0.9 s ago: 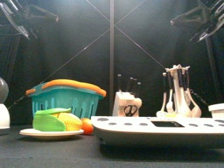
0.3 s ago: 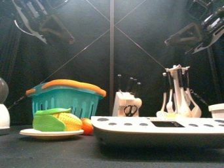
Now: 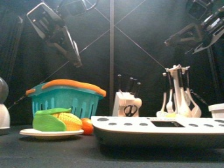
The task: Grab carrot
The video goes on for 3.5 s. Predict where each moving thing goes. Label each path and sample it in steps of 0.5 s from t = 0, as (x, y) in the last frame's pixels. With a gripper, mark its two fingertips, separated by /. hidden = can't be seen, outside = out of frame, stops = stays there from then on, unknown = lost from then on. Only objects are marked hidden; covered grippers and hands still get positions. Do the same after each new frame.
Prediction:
orange toy carrot: (91, 126) (91, 126) (91, 126) (91, 126) (91, 126) (91, 126) (94, 118) (97, 104)
left gripper: (78, 67)/(81, 65) (86, 88)/(98, 83) (84, 103)/(100, 95) (84, 116)/(100, 112) (81, 125)/(98, 121) (82, 131)/(91, 128) (88, 124)/(92, 120) (95, 109)/(98, 104)
right gripper: (166, 42)/(167, 44) (169, 51)/(171, 53) (173, 53)/(175, 55) (174, 56)/(176, 58) (175, 57)/(177, 59) (176, 58)/(177, 60) (176, 59)/(178, 61) (177, 60)/(178, 62)

